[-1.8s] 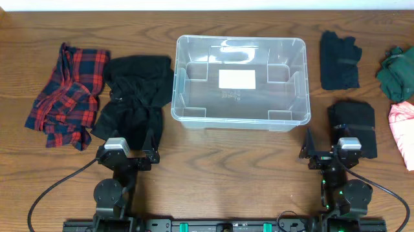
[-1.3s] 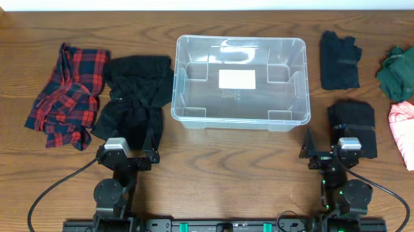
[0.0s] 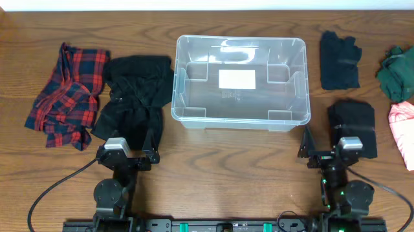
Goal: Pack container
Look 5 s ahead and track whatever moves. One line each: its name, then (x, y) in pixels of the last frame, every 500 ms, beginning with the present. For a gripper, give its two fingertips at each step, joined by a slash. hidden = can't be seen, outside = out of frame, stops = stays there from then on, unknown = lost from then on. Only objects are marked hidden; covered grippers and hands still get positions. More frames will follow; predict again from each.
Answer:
navy folded garment: (340, 61) (340, 61) (340, 61) (340, 61) (340, 61) (340, 61) (340, 61) (326, 56) (289, 40) (247, 43) (216, 63)
robot's right gripper: (306, 126)/(342, 126) (317, 65)/(356, 63) (333, 33)/(369, 33) (334, 59)/(365, 61) (337, 67)/(367, 73) (336, 70)/(357, 76) (344, 74)/(347, 75) (357, 62)/(357, 62) (335, 31)/(336, 31) (242, 48)/(242, 48) (215, 73)/(215, 73)

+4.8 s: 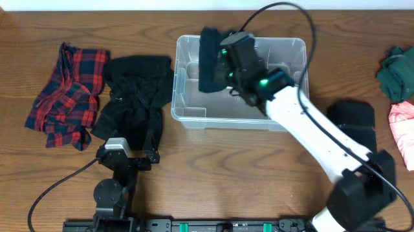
navy folded garment: (217, 61) (215, 67) (209, 81) (208, 86) stops
robot's right gripper: (219, 68)/(220, 68) (213, 75)/(213, 75) (207, 85)/(208, 85) (196, 84)/(212, 85) (196, 70)/(221, 69) (303, 59)/(339, 71) (358, 92)/(385, 116) (368, 86)/(395, 104) (402, 73)/outside (406, 77)/outside outside

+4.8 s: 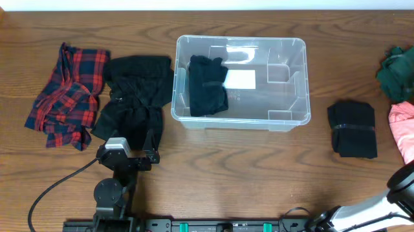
green folded garment: (398, 74) (398, 74) (398, 74) (398, 75) (394, 57) (391, 40) (327, 29) (271, 39) (250, 61) (252, 74) (250, 73)
robot's right gripper: outside outside (409, 78)/outside (408, 83)/(410, 88) (407, 80)/(408, 82) (412, 34)/(413, 36) (339, 8)/(341, 9) (264, 34)/(267, 35) (251, 56)/(254, 56) (262, 77)/(263, 75) (261, 64)/(263, 62)

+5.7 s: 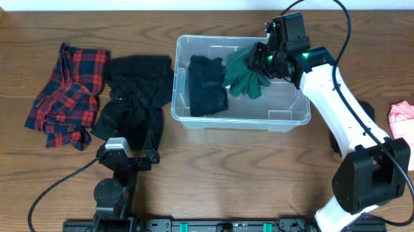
green folded garment: (246, 72) (244, 74) (243, 83) (256, 91) (259, 92) (258, 92) (254, 92) stops
robot's right gripper: (247, 59)/(250, 60) (243, 58)/(245, 59) (237, 61)/(251, 67) (247, 67)/(261, 70) (269, 71)/(274, 72) (262, 88)/(268, 88) (246, 84)/(252, 85) (244, 85)/(253, 86) (260, 55)/(293, 58) (343, 64)/(378, 80) (369, 93)/(402, 113)

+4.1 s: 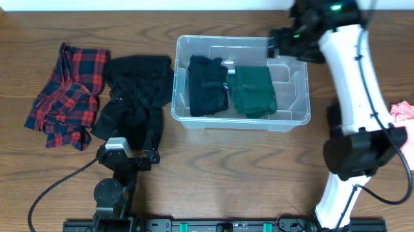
black folded garment with band: (353, 129) (353, 129) (353, 129) (353, 129) (353, 129) (353, 129) (351, 120) (341, 81) (313, 58) (279, 62) (274, 70)
robot's right gripper: (274, 54)/(308, 59) (354, 65)/(390, 82) (364, 97)/(395, 116) (359, 104)/(389, 116) (354, 121)/(384, 132) (352, 125)/(371, 134) (361, 127)/(362, 128) (365, 86)/(366, 87) (316, 47)/(317, 47) (283, 61)/(284, 61) (278, 66)/(279, 67)

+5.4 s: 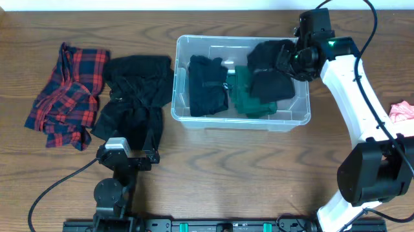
navy folded garment: (208, 86) (208, 86) (211, 86) (218, 87) stops
green folded garment: (253, 92) (253, 92) (256, 91) (264, 91) stops
black folded garment with band: (272, 71) (272, 81) (275, 81) (283, 80) stops
clear plastic bin: (241, 82) (241, 82) (244, 82) (254, 82) stops
robot's right gripper: (273, 64)/(289, 71) (273, 65)/(285, 67) (253, 80)/(253, 80) (271, 85)/(271, 85) (268, 85)/(270, 84) (301, 68)/(338, 72) (397, 89)/outside (392, 119)/outside (391, 129)/outside (402, 137)/outside (394, 140)/outside

